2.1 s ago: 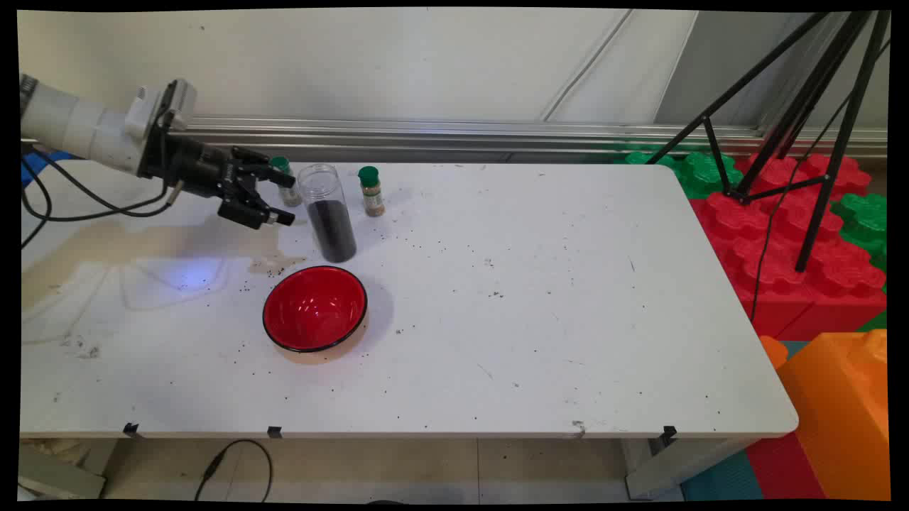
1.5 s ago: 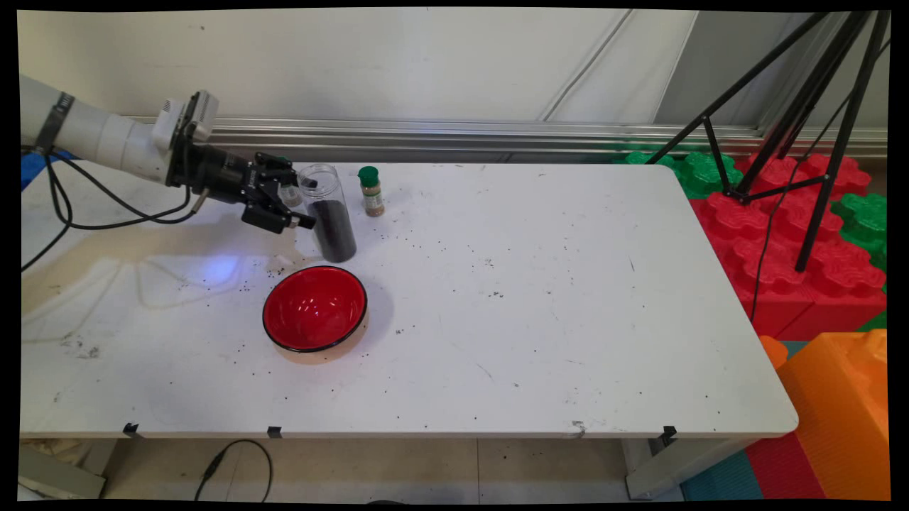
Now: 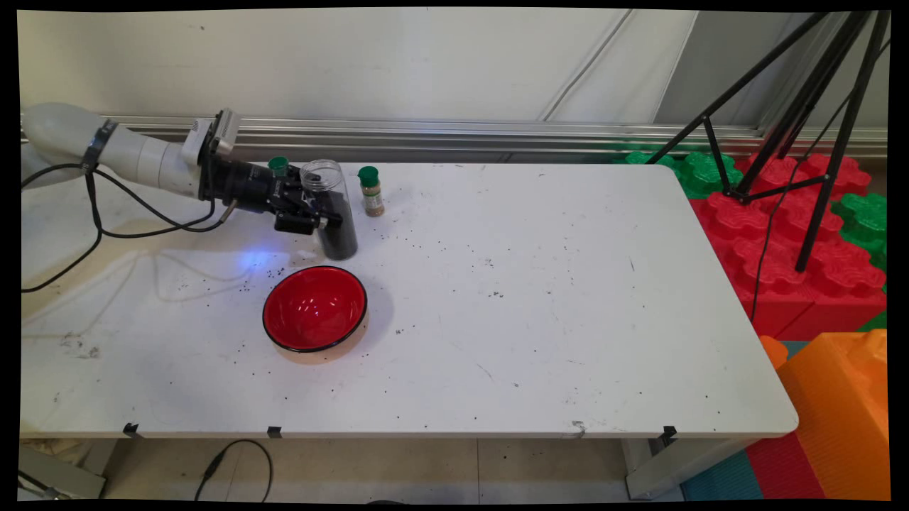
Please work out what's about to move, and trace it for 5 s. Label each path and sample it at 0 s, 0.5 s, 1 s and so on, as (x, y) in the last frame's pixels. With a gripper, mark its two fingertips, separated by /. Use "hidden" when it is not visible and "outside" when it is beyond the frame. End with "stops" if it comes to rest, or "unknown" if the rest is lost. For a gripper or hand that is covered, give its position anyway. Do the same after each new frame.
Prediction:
clear bottle of black grains: (331, 210) (330, 203) (329, 196) (328, 188) (326, 173) (325, 163) (325, 168) (323, 175) (320, 185) (318, 195) (315, 206)
black robot gripper: (341, 220)/(338, 196) (340, 212)/(337, 188) (339, 205)/(335, 180) (338, 197)/(334, 172) (338, 185)/(332, 158) (338, 177)/(331, 147) (339, 185)/(330, 151) (336, 196)/(330, 158) (333, 205)/(330, 166) (330, 214)/(330, 176) (327, 223)/(330, 186)

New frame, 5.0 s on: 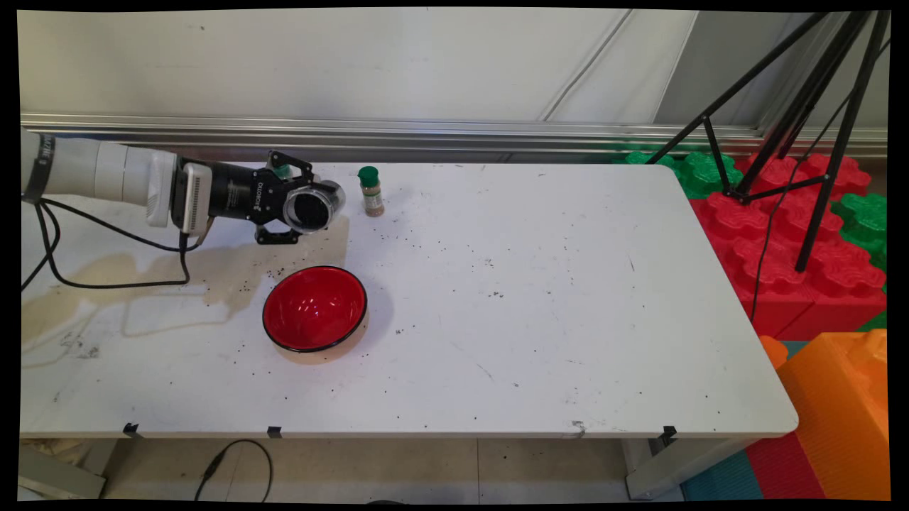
black robot gripper: (327, 223)/(330, 186) (326, 226)/(330, 190) (326, 229)/(331, 195) (325, 231)/(331, 199) (327, 228)/(331, 202) stops

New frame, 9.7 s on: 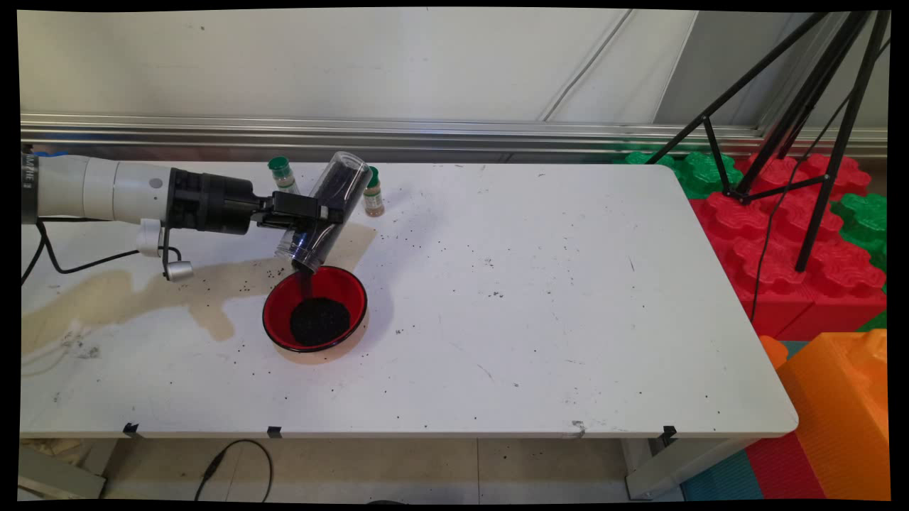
clear bottle of black grains: (324, 212) (324, 213) (323, 215) (318, 219) (316, 218) (315, 211) (314, 199) (315, 180) (317, 165) (320, 150) (320, 146)
black robot gripper: (334, 212)/(342, 214) (334, 213)/(342, 215) (333, 216)/(341, 216) (330, 221)/(338, 213) (329, 223)/(336, 206) (327, 221)/(334, 194) (325, 214)/(330, 177) (326, 199)/(327, 160) (329, 183)/(326, 146) (331, 168)/(325, 133) (332, 162)/(325, 131)

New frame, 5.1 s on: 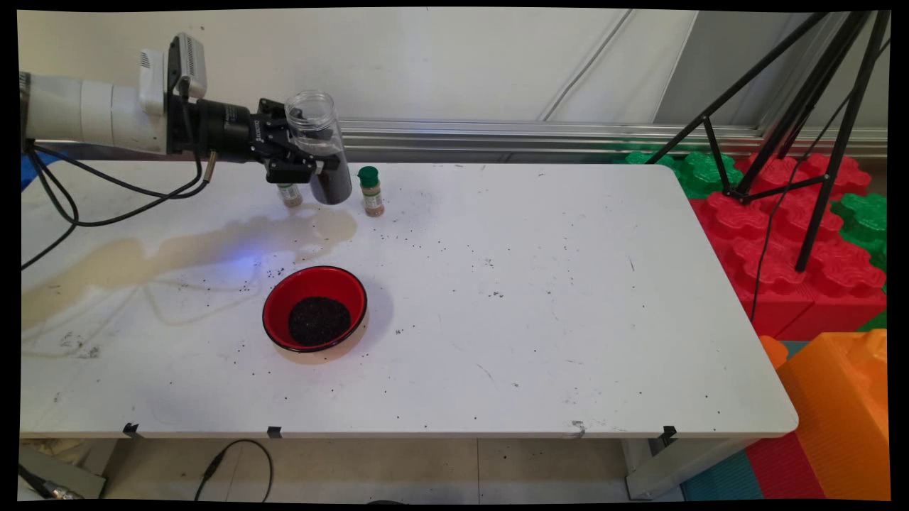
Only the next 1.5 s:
clear bottle of black grains: (320, 148) (315, 162) (314, 180) (318, 198)
black robot gripper: (332, 163)/(325, 133) (328, 173)/(321, 147) (327, 190)/(321, 166) (331, 205)/(325, 182)

